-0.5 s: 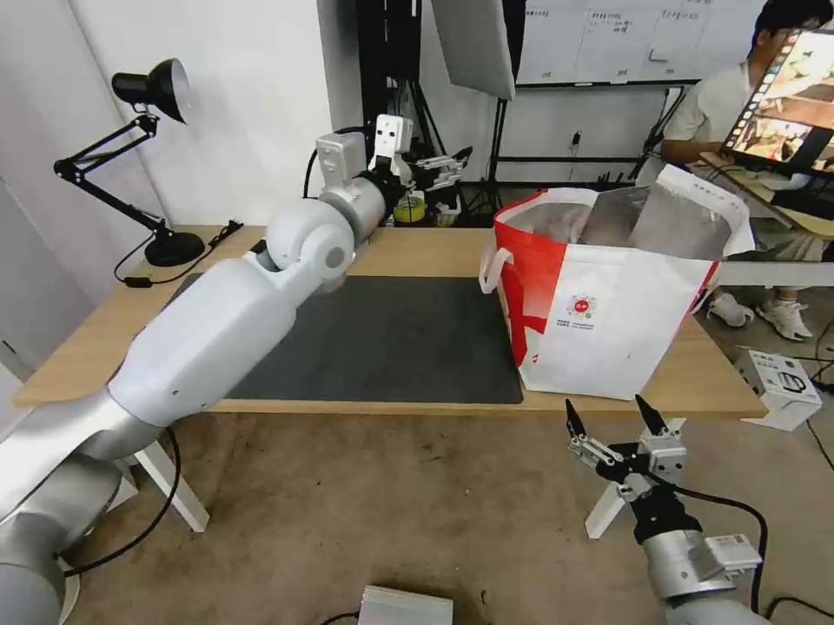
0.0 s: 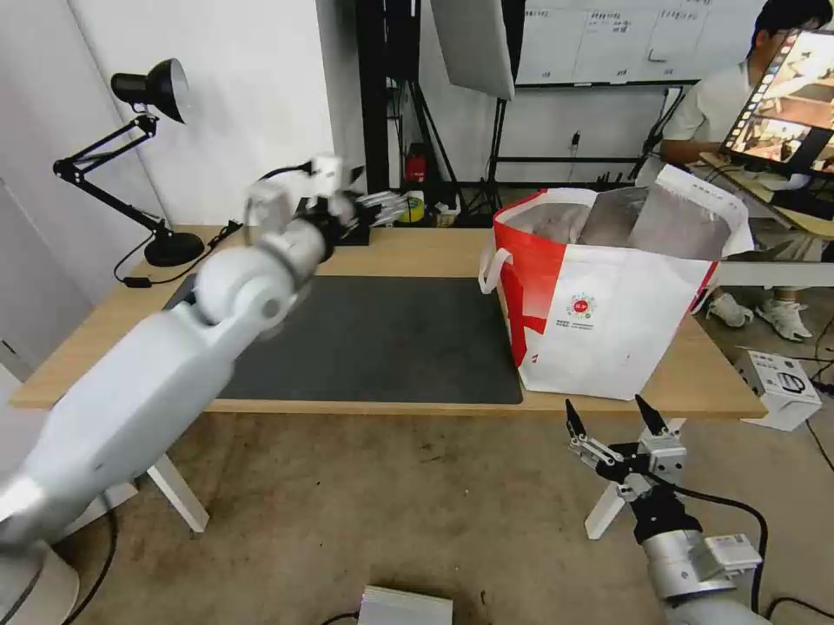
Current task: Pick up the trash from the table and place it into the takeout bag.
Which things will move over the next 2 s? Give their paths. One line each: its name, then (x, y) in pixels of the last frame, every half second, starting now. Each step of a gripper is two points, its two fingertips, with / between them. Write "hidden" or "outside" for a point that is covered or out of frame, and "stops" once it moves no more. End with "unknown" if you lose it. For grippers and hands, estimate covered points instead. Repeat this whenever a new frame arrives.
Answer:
robot's left gripper: (357, 170)/(413, 183) (285, 239)/(341, 252) (252, 272)/(311, 282) (234, 324)/(296, 333) (226, 361)/(291, 368)

